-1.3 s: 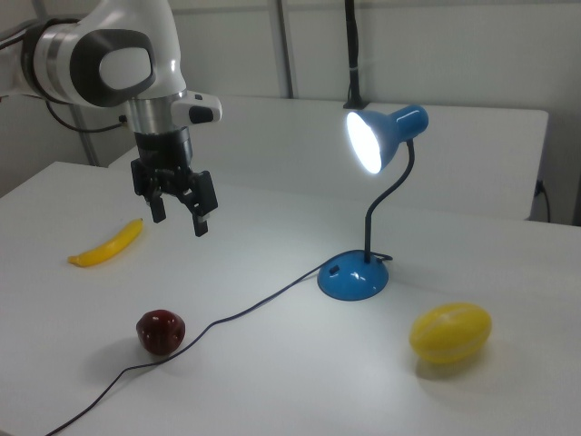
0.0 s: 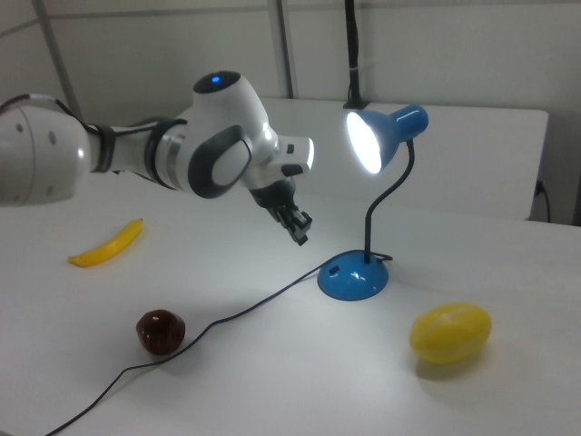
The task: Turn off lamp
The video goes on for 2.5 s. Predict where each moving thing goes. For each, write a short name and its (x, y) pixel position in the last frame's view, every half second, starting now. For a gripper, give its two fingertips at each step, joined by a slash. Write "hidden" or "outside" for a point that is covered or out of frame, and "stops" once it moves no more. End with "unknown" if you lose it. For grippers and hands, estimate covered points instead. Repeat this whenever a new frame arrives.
gripper: (304, 244)/(299, 241) (341, 254)/(338, 251) (340, 262)/(337, 258) (334, 267)/(330, 264) (320, 281)/(317, 278) (277, 265)/(273, 262)

